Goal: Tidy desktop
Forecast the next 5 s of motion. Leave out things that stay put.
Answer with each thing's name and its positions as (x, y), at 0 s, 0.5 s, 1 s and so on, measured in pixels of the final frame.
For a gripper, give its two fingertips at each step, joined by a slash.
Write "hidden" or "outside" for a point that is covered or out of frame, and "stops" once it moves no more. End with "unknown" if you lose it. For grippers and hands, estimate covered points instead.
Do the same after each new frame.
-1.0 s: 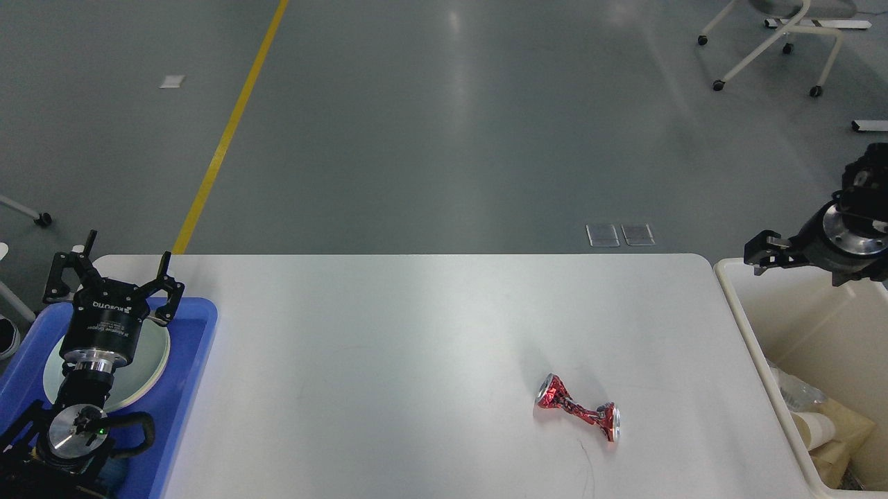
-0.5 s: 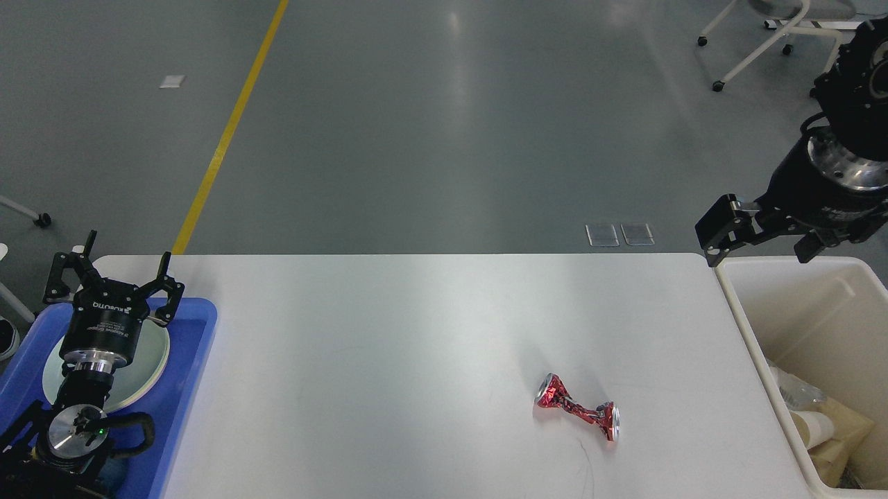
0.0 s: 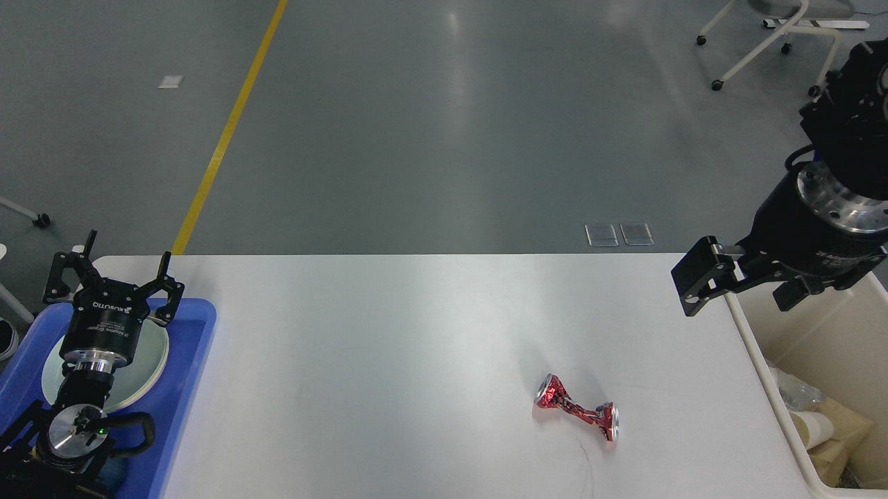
crushed red can: (577, 409) (577, 409) (577, 409) (577, 409) (577, 409) (577, 409) (586, 407) (601, 386) (641, 342) (687, 315) (733, 310)
robot's right gripper: (688, 304)/(771, 300) (629, 336)/(693, 311) (569, 376)/(602, 338) (562, 423)/(591, 385) (570, 423)/(591, 398) (576, 417)/(585, 406) (590, 409)/(590, 409) (606, 381)/(606, 381) (632, 346)/(632, 346) (682, 309)/(682, 309) (723, 309)/(723, 309)

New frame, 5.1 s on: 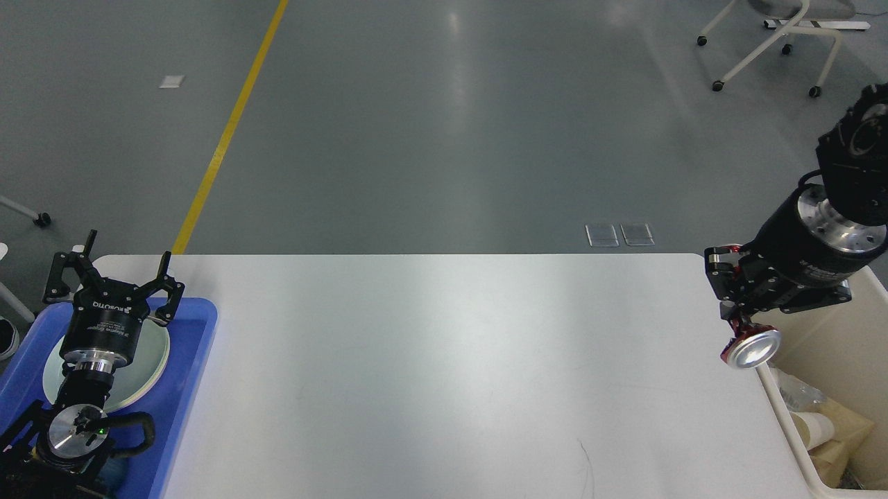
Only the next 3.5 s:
crushed red can: (740, 309) (862, 330) (871, 393) (870, 424) (864, 434) (849, 468) (839, 482) (838, 484)
robot's right gripper: (739, 314)/(739, 314) (857, 335)/(857, 335) (877, 387)/(877, 387) (862, 417)/(862, 417) (838, 394)/outside (836, 389)/outside (856, 316)/outside (774, 186)/(748, 238)

